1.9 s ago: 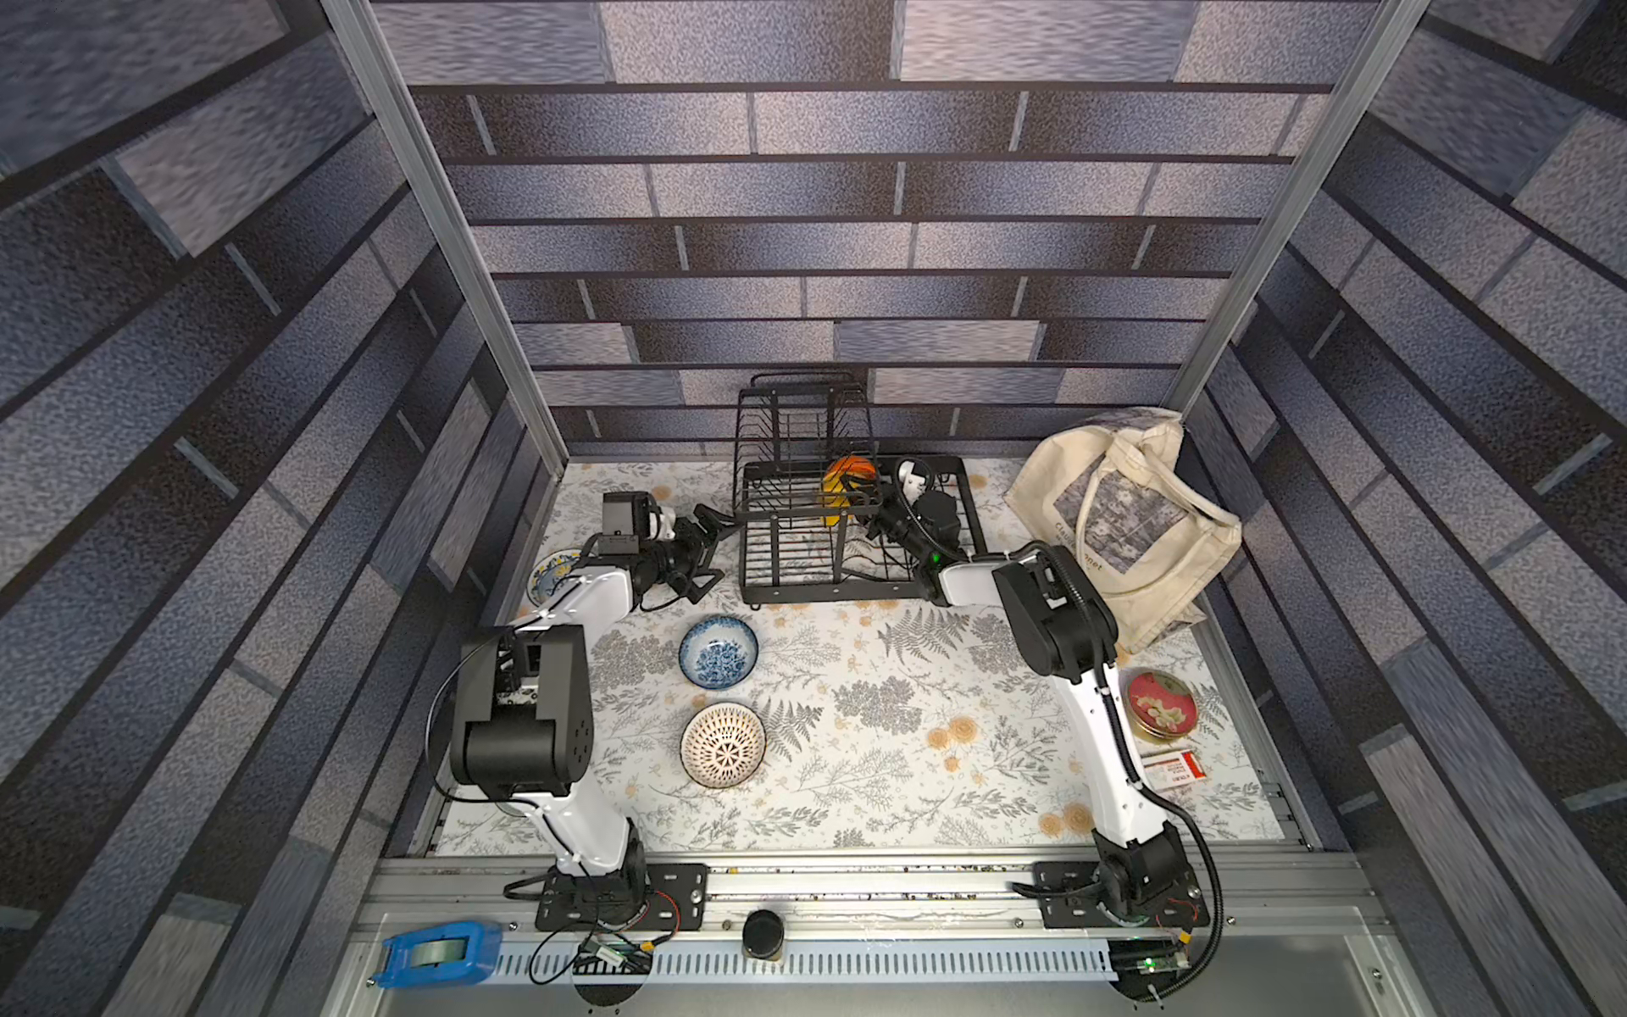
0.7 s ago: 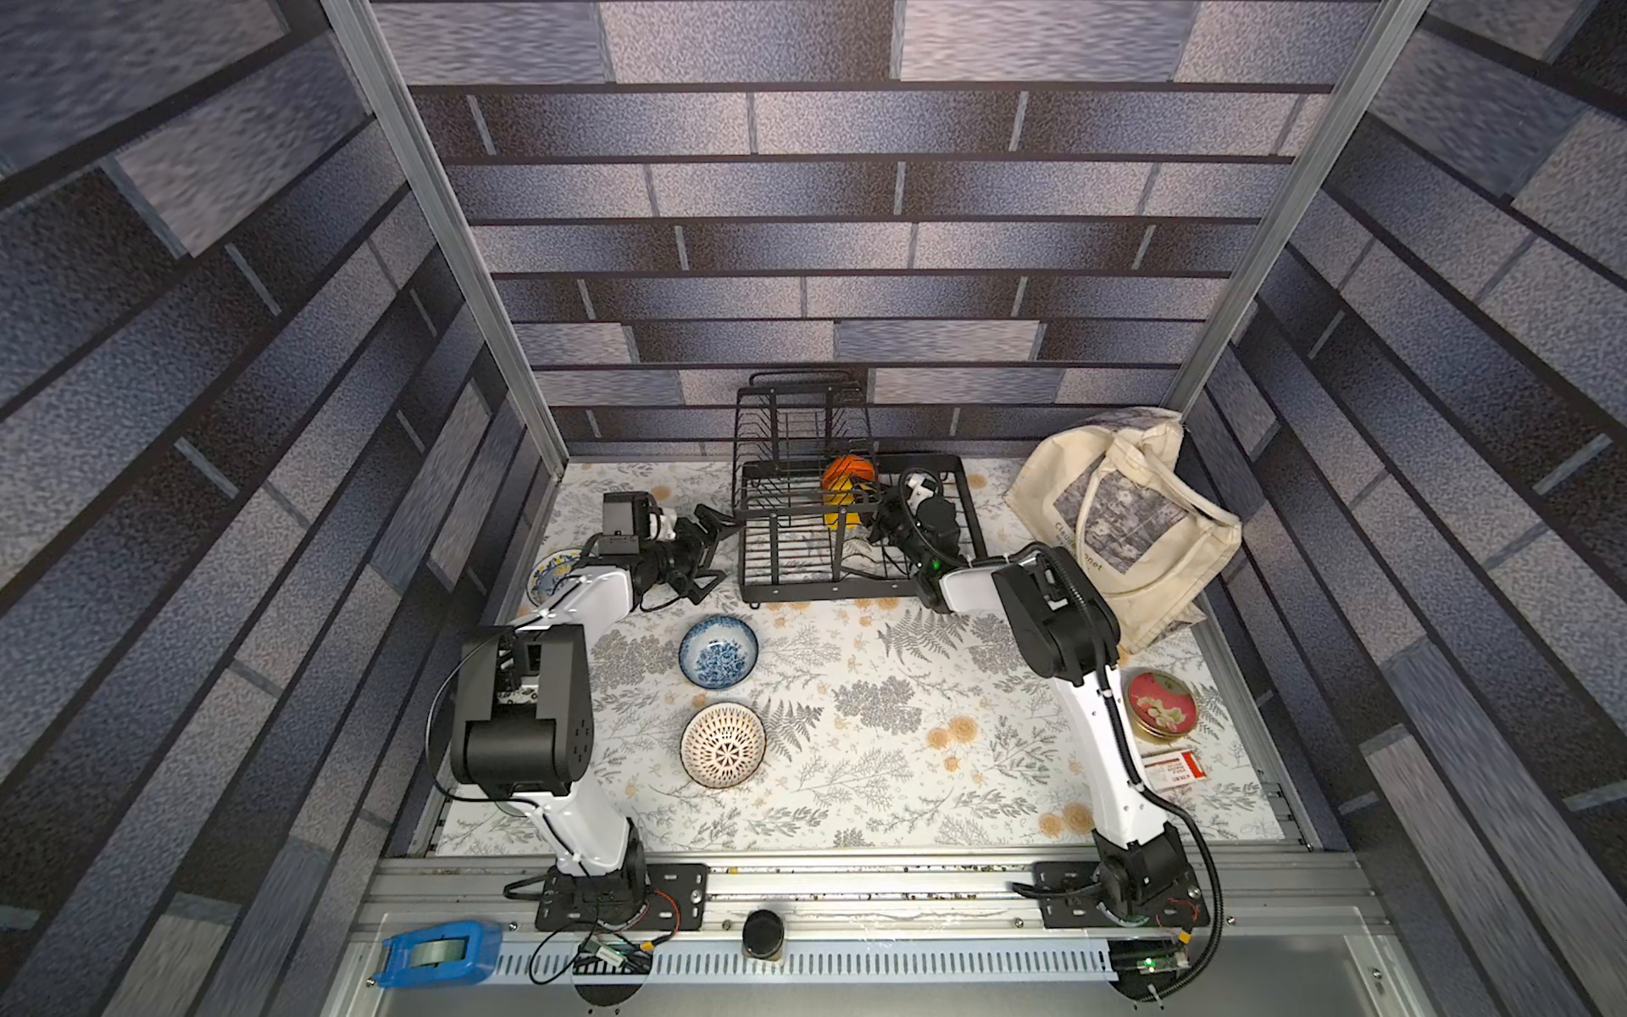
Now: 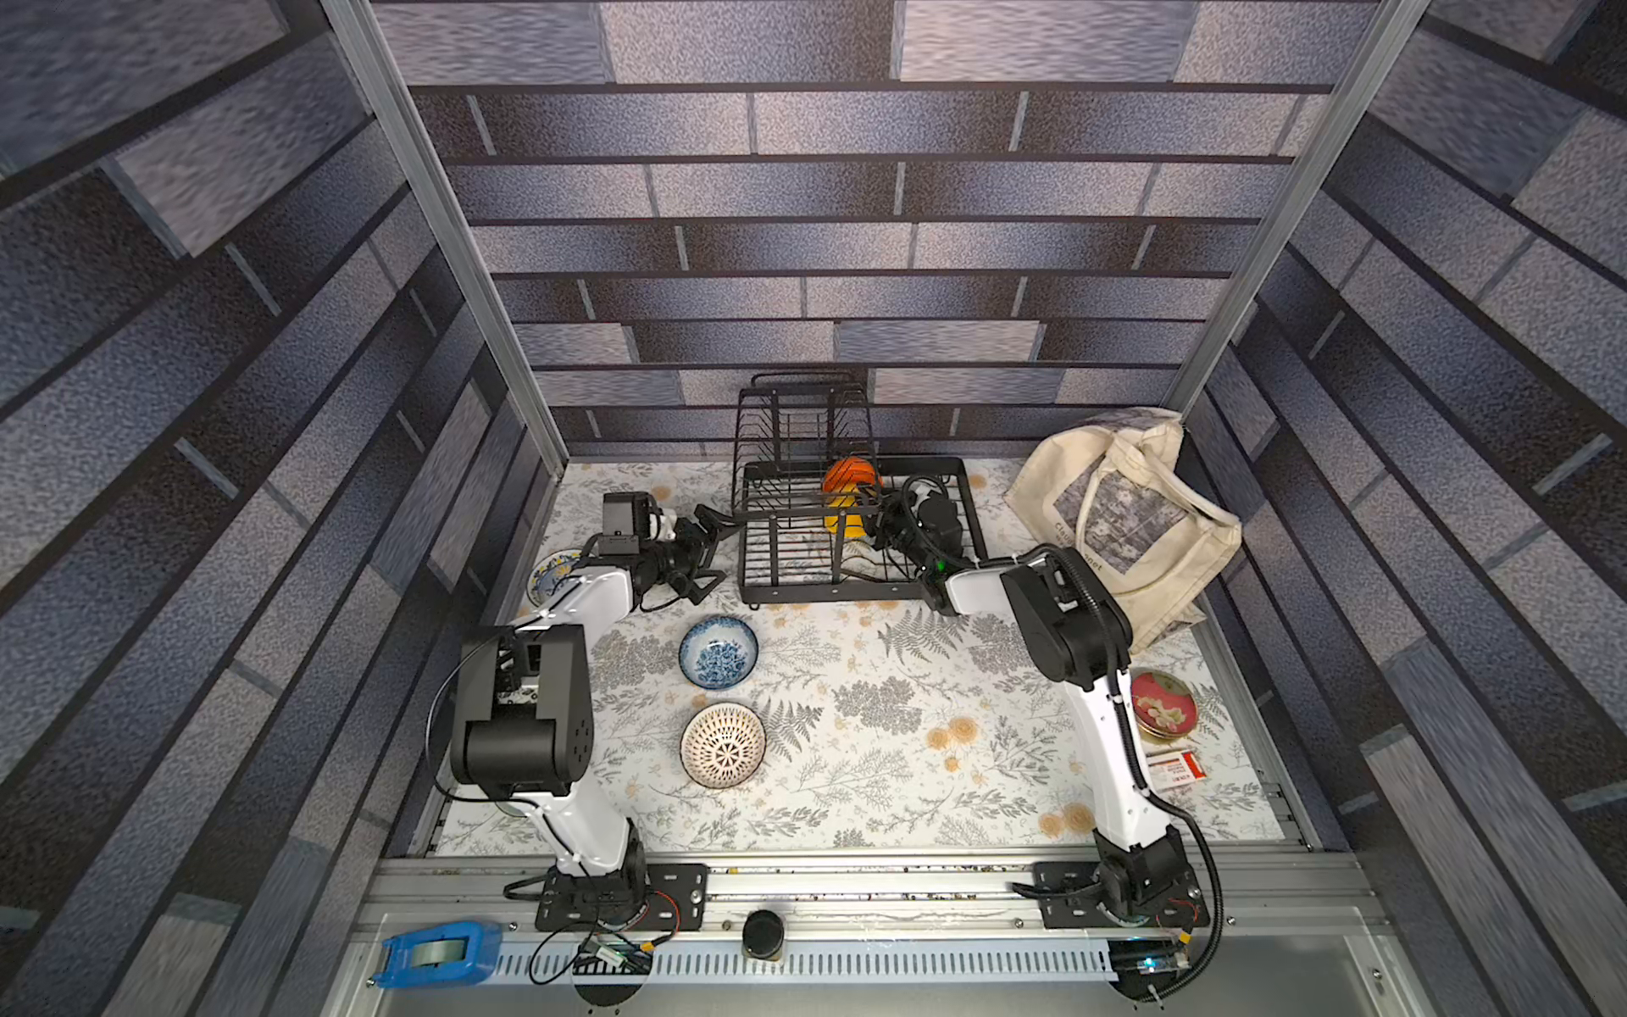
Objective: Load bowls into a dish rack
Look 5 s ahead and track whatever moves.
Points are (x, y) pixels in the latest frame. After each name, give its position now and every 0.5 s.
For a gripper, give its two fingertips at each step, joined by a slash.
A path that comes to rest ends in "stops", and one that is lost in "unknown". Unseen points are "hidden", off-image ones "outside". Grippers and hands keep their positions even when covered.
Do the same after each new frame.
blue floral bowl: (717, 651) (717, 651) (717, 651) (717, 651) (717, 651) (717, 651) (717, 650) (721, 645) (748, 633) (818, 629) (912, 609)
robot's left gripper: (724, 572)/(742, 524) (724, 573)/(742, 524) (723, 575)/(742, 526) (696, 584)/(721, 536) (649, 610)/(688, 562) (669, 685)/(716, 649) (681, 679)/(703, 662) (692, 668)/(697, 664) (709, 657)/(712, 655) (762, 635)/(766, 635) (868, 602)/(872, 603)
robot's right gripper: (860, 482)/(857, 494) (865, 483)/(860, 502) (875, 473)/(866, 507) (887, 473)/(881, 522) (905, 479)/(922, 523) (901, 535)/(941, 561) (899, 567)/(950, 582) (904, 577)/(958, 590) (920, 588)/(979, 601) (929, 583)/(990, 598) (991, 547)/(1040, 591)

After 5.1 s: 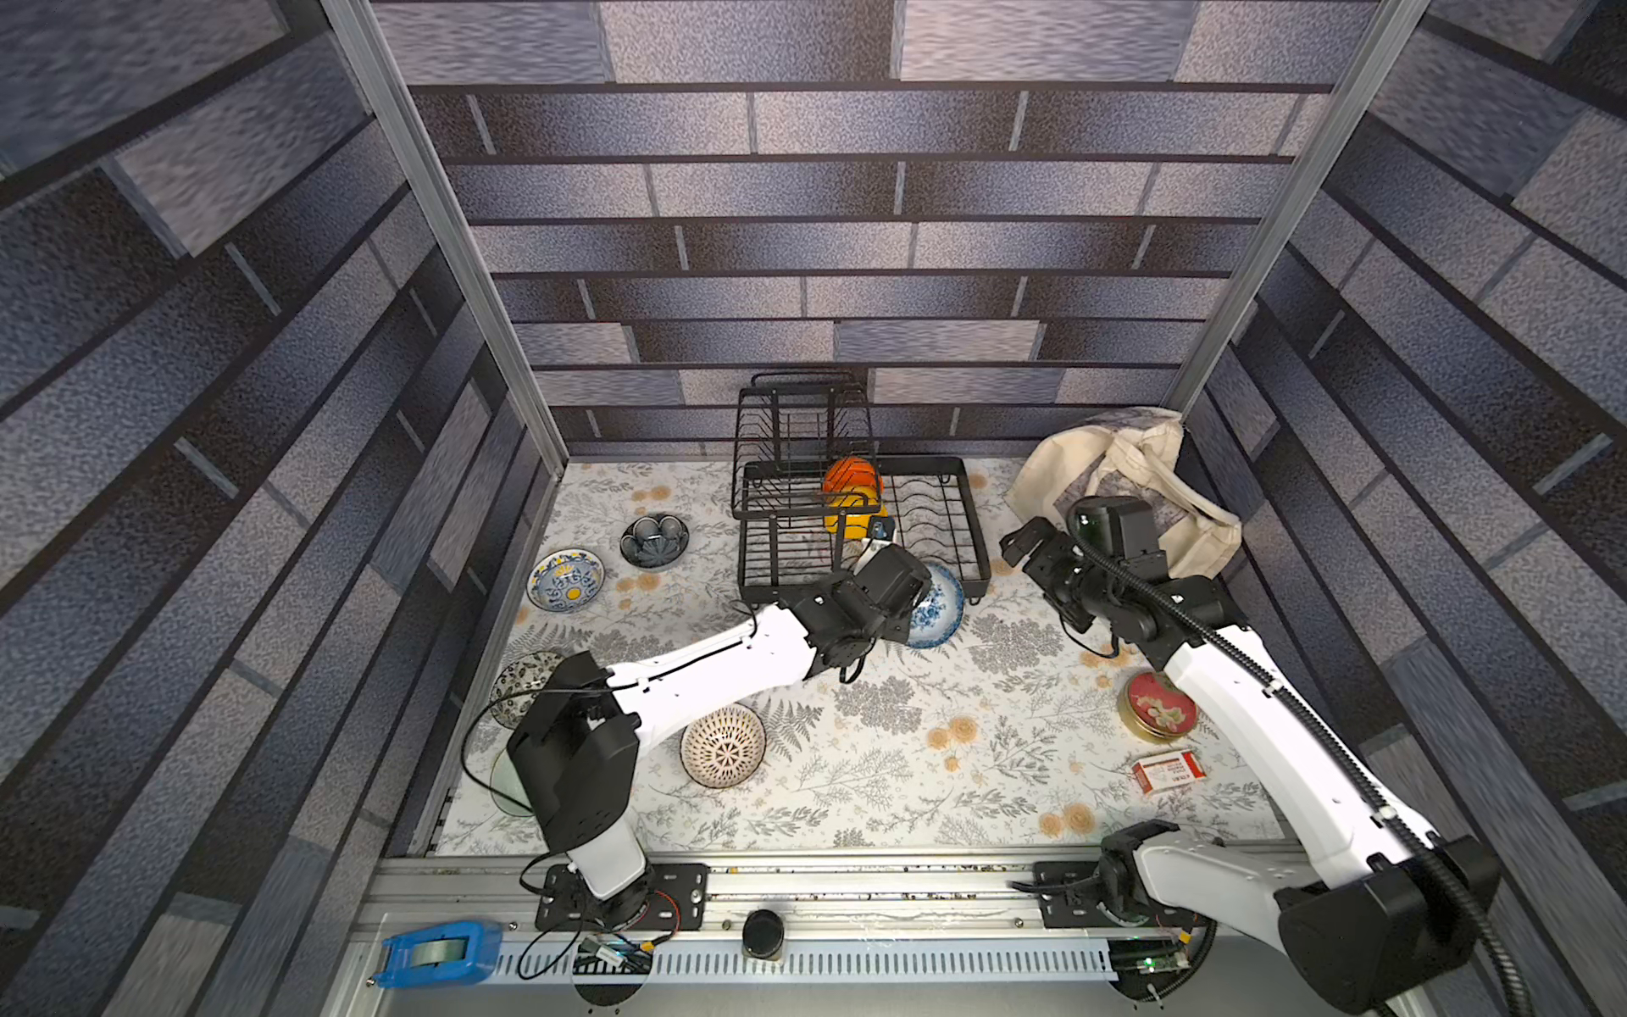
blue floral bowl: (925, 603) (986, 549) (986, 547) (991, 556) (991, 554) (990, 552) (989, 550) (1001, 547) (1011, 547) (1000, 530) (942, 534)
robot's left gripper: (881, 593)/(884, 594) (948, 535)/(952, 536) (948, 532)/(951, 533) (956, 541)/(959, 543) (957, 544)/(961, 545) (954, 542)/(957, 544) (944, 537)/(967, 546) (917, 527)/(976, 545) (908, 539)/(975, 557) (832, 524)/(905, 535) (629, 560)/(673, 515)
robot's right gripper: (1001, 541)/(1048, 587) (1041, 492)/(1063, 554) (1012, 512)/(1018, 573) (1006, 500)/(1004, 548) (1005, 499)/(999, 529) (992, 513)/(991, 517) (990, 515)/(989, 519) (1005, 518)/(1004, 523) (1020, 518)/(1019, 522) (1008, 502)/(1008, 505) (947, 510)/(946, 513)

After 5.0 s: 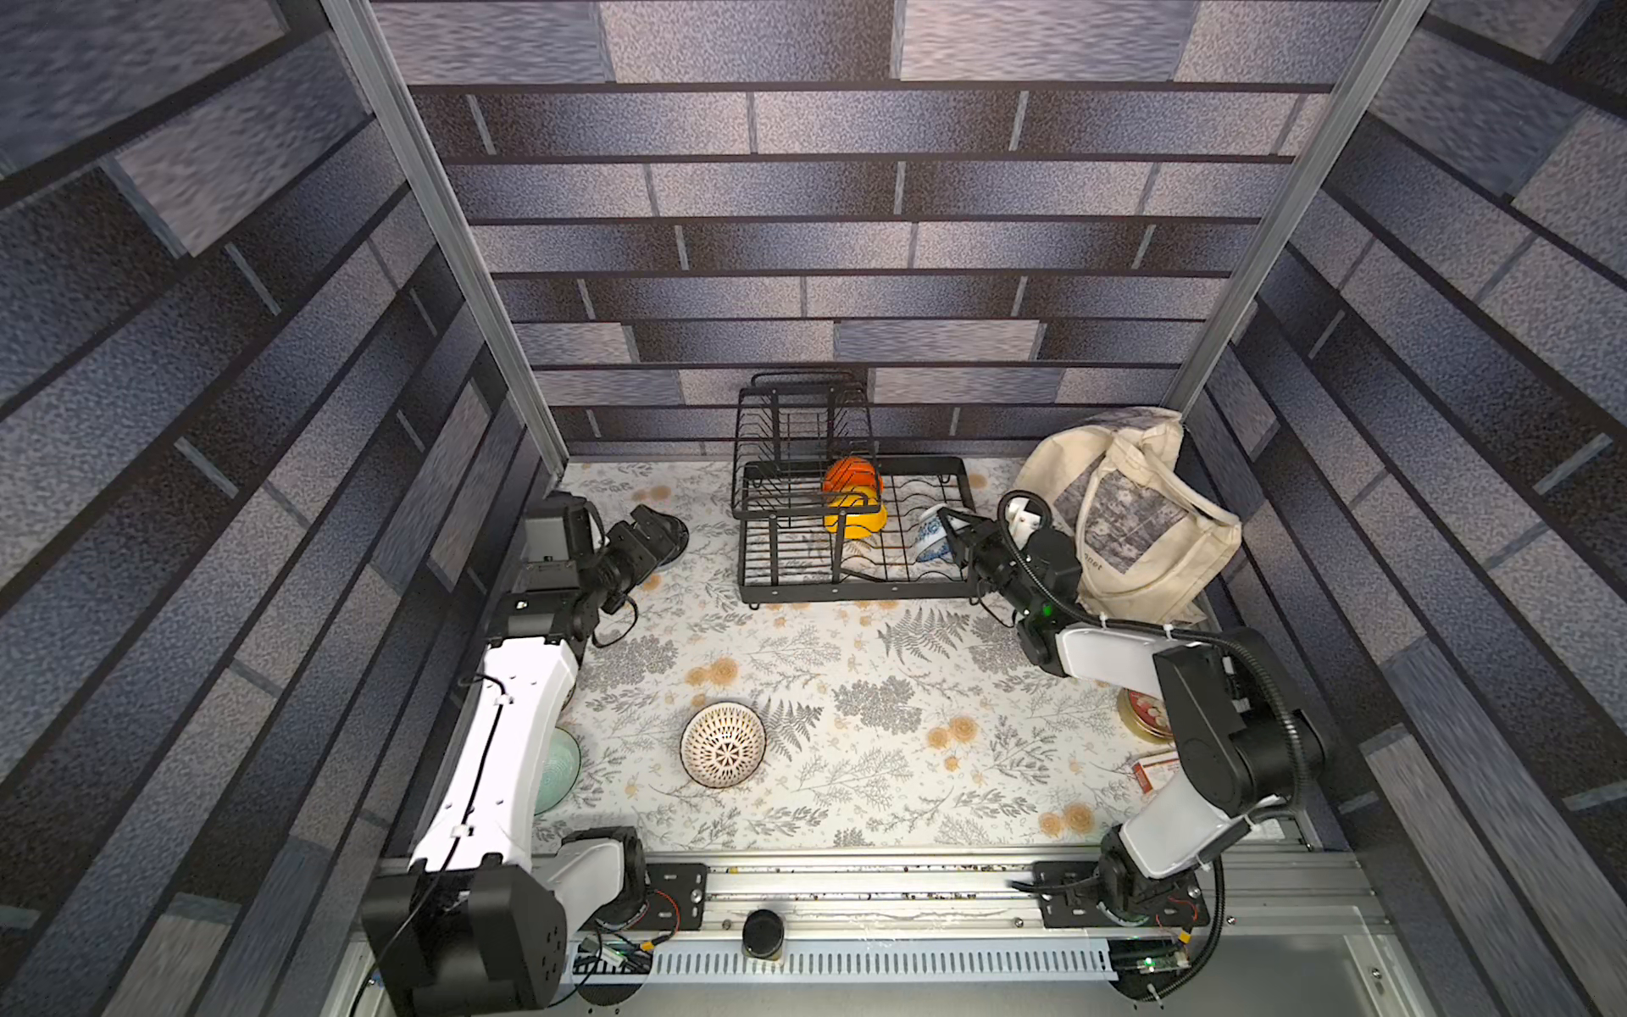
blue floral bowl: (938, 534) (897, 526) (869, 525) (855, 530) (849, 534) (847, 536) (849, 536) stops
robot's left gripper: (636, 569)/(677, 523) (700, 582)/(718, 533) (728, 575)/(746, 526) stops
robot's right gripper: (942, 510)/(942, 513) (901, 502)/(901, 505) (871, 499)/(871, 502) (860, 500)/(859, 503) (851, 501)/(850, 504) (851, 503)/(851, 506) (856, 504)/(855, 509) (855, 506)/(854, 517) (856, 506)/(854, 524) (859, 497)/(856, 521) (877, 493)/(874, 539)

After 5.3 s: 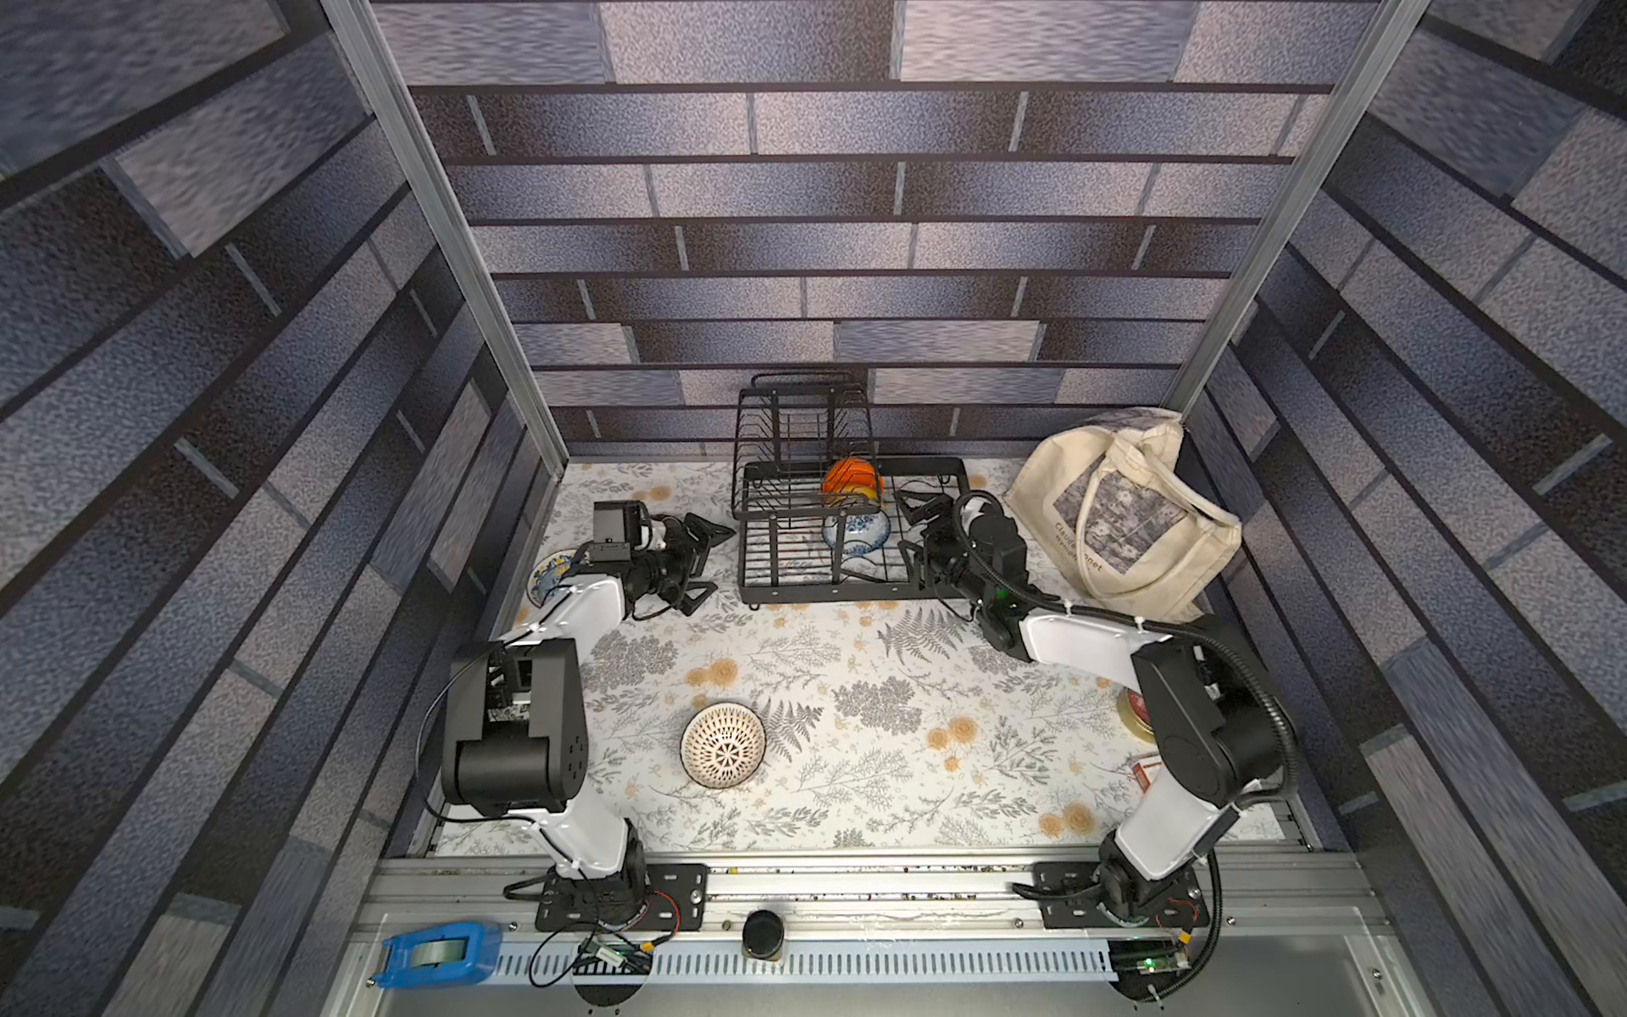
white bowl with brown lattice pattern: (722, 745) (722, 745) (722, 745) (720, 745) (710, 738) (707, 711) (707, 705) (708, 706) (700, 711) (747, 673) (839, 650)
robot's left gripper: (717, 584)/(735, 533) (697, 644)/(741, 598) (712, 719)/(766, 683) (714, 735)/(759, 718) (733, 719)/(751, 717) (772, 678)/(773, 678) (739, 659)/(776, 660) (708, 712)/(754, 712) (726, 719)/(741, 720) (780, 679)/(784, 680) (878, 660)/(881, 662)
robot's right gripper: (898, 493)/(901, 540) (910, 525)/(941, 564) (922, 563)/(963, 596) (933, 572)/(976, 605) (940, 569)/(982, 603) (955, 566)/(997, 602) (964, 569)/(1007, 605) (958, 573)/(1000, 609) (958, 576)/(1000, 612) (968, 573)/(1011, 610) (1004, 570)/(1045, 612)

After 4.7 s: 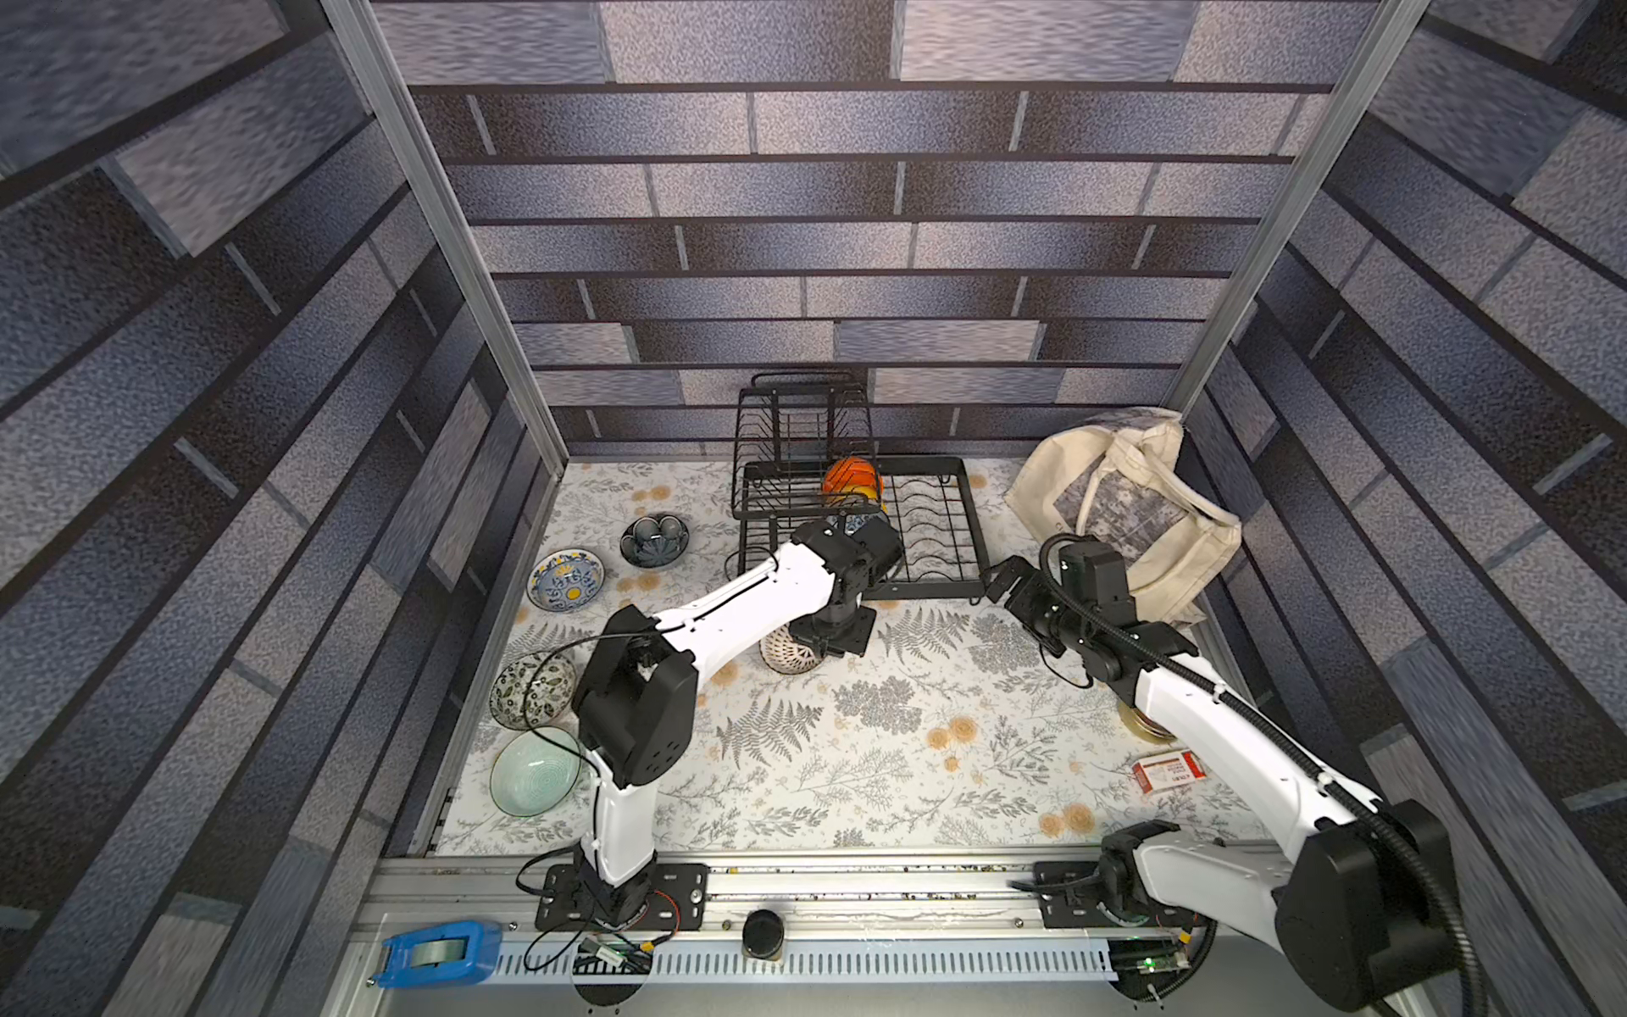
white bowl with brown lattice pattern: (796, 641) (877, 659) (888, 682) (895, 689) (895, 689) (895, 688) (897, 679) (906, 655) (917, 623) stops
robot's left gripper: (832, 652)/(835, 653) (910, 675)/(914, 677) (905, 694)/(925, 704) (865, 658)/(930, 675) (778, 682)/(835, 656) (775, 681)/(826, 654) (779, 651)/(844, 648) (800, 636)/(863, 630) (844, 641)/(887, 627) (878, 633)/(891, 630) (875, 625)/(879, 625)
robot's right gripper: (984, 573)/(1027, 612) (1011, 574)/(1051, 617) (1019, 588)/(1057, 633) (1018, 590)/(1053, 634) (954, 648)/(995, 670) (917, 697)/(948, 703) (919, 686)/(922, 686) (935, 655)/(939, 655) (943, 623)/(947, 623) stops

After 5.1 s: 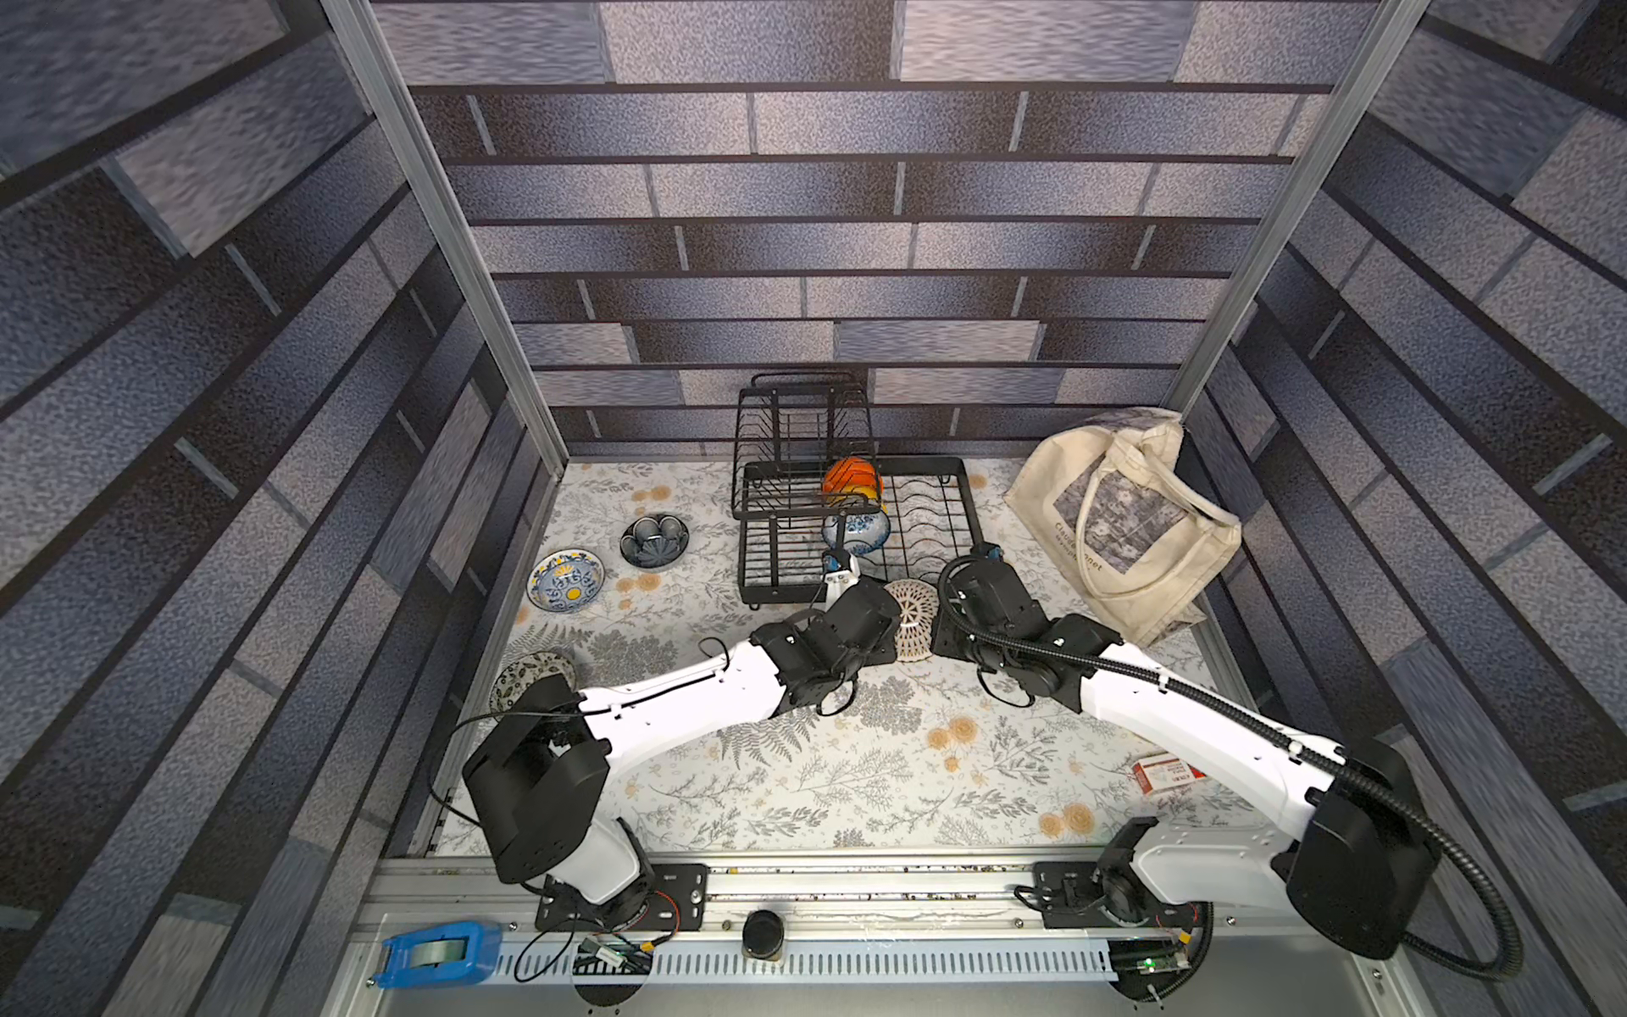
white bowl with brown lattice pattern: (910, 620) (900, 621) (895, 605) (911, 614) (909, 607) (902, 582) (913, 553) (921, 544) (901, 544) (877, 542) (862, 542)
robot's left gripper: (874, 627)/(878, 627) (847, 634)/(851, 633) (856, 608)/(860, 608) (879, 612)/(883, 612) (881, 610)/(886, 610) (868, 611)/(894, 613) (822, 604)/(888, 602) (742, 589)/(804, 573) (729, 613)/(784, 590) (737, 625)/(788, 600) (735, 625)/(786, 599)
robot's right gripper: (930, 622)/(940, 624) (914, 607)/(949, 619) (913, 559)/(957, 607) (907, 563)/(922, 615) (915, 570)/(915, 574) (910, 557)/(909, 562) (918, 529)/(918, 533) (942, 528)/(942, 531) (907, 510)/(907, 514) (882, 514)/(882, 518) (861, 508)/(861, 512)

